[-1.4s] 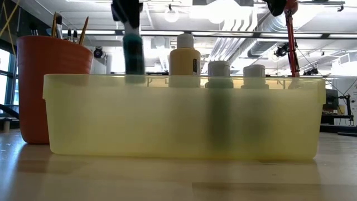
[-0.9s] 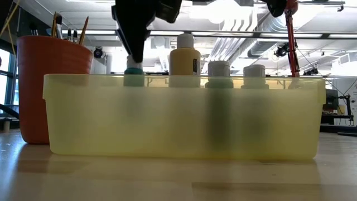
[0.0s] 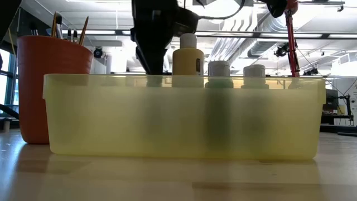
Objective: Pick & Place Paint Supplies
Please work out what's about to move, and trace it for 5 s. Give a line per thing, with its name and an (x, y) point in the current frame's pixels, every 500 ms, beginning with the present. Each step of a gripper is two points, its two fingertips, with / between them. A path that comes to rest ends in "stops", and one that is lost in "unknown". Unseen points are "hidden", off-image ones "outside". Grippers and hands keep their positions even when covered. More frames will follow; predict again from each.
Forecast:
robot's left gripper: (157, 86)/(158, 83) (158, 86)/(159, 83) (163, 86)/(166, 82) (163, 86)/(165, 82) (163, 86)/(164, 82) (164, 86)/(165, 83) (162, 87)/(163, 80) (166, 72)/(166, 62) (146, 42)/(146, 33) (147, 36)/(146, 33) (117, 21)/(117, 21)
robot's right gripper: outside outside outside outside outside outside outside outside outside outside outside/(245, 1)

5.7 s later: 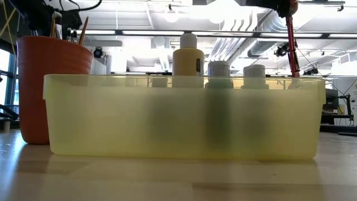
robot's left gripper: (80, 64)/(81, 64) (81, 73)/(82, 72) (76, 79)/(82, 77) (83, 94)/(90, 92) (92, 92)/(98, 89) (99, 87)/(104, 82) (103, 79)/(108, 74) (98, 78)/(102, 75) (94, 89)/(98, 87) (110, 82)/(114, 77) (133, 73)/(140, 60)

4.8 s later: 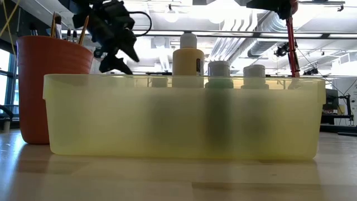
robot's left gripper: (132, 73)/(138, 61) (131, 74)/(139, 62) (110, 74)/(119, 66) (95, 76)/(105, 72) (93, 90)/(103, 87) (96, 92)/(106, 89) (95, 97)/(105, 95) (94, 102)/(104, 100) stops

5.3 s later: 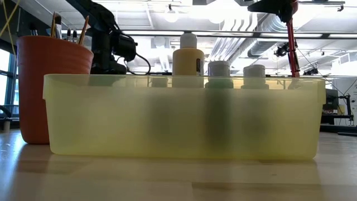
robot's left gripper: (96, 102)/(106, 100) (94, 101)/(104, 100) (91, 101)/(101, 99) (91, 101)/(101, 99) (91, 101)/(101, 99) (92, 101)/(101, 99) (93, 101)/(99, 99) (93, 100)/(99, 100) (103, 90)/(108, 89) (118, 44)/(122, 41) (124, 4)/outside

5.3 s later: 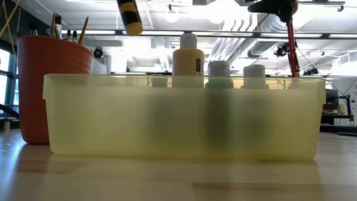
small yellow paint bottle with black label: (128, 9) (129, 36) (128, 58) (130, 81) (124, 105) (131, 106) (138, 108) (141, 108) stops
robot's left gripper: outside (123, 21)/(125, 15) (126, 44)/(128, 39) (129, 62)/(130, 59) (123, 84)/(124, 83) (138, 87)/(140, 85) (138, 87)/(140, 85) (139, 87)/(141, 85) (145, 88)/(147, 86) (144, 83)/(146, 79) (147, 56)/(150, 48)
robot's right gripper: (245, 1)/(247, 9) (246, 5)/(248, 13) (246, 6)/(248, 14) (247, 9)/(249, 17) stops

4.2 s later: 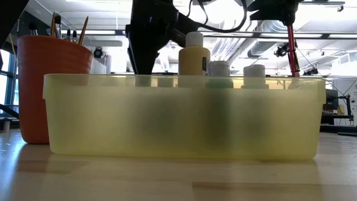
robot's left gripper: (142, 88)/(144, 86) (148, 75)/(151, 69) (163, 38)/(168, 25) (161, 37)/(168, 33) (150, 41)/(153, 40) (123, 47)/(124, 47) (112, 52)/(112, 52) (113, 64)/(113, 64) (114, 78)/(114, 78) (112, 89)/(118, 87) (106, 104)/(119, 102)
robot's right gripper: (248, 10)/(250, 18) (248, 10)/(250, 18) (248, 10)/(250, 18) (248, 12)/(250, 19) (250, 15)/(252, 23) (250, 18)/(253, 24) (253, 21)/(259, 26) (252, 20)/(257, 26) (252, 20)/(257, 26) (255, 28)/(260, 33) (255, 28)/(260, 32)

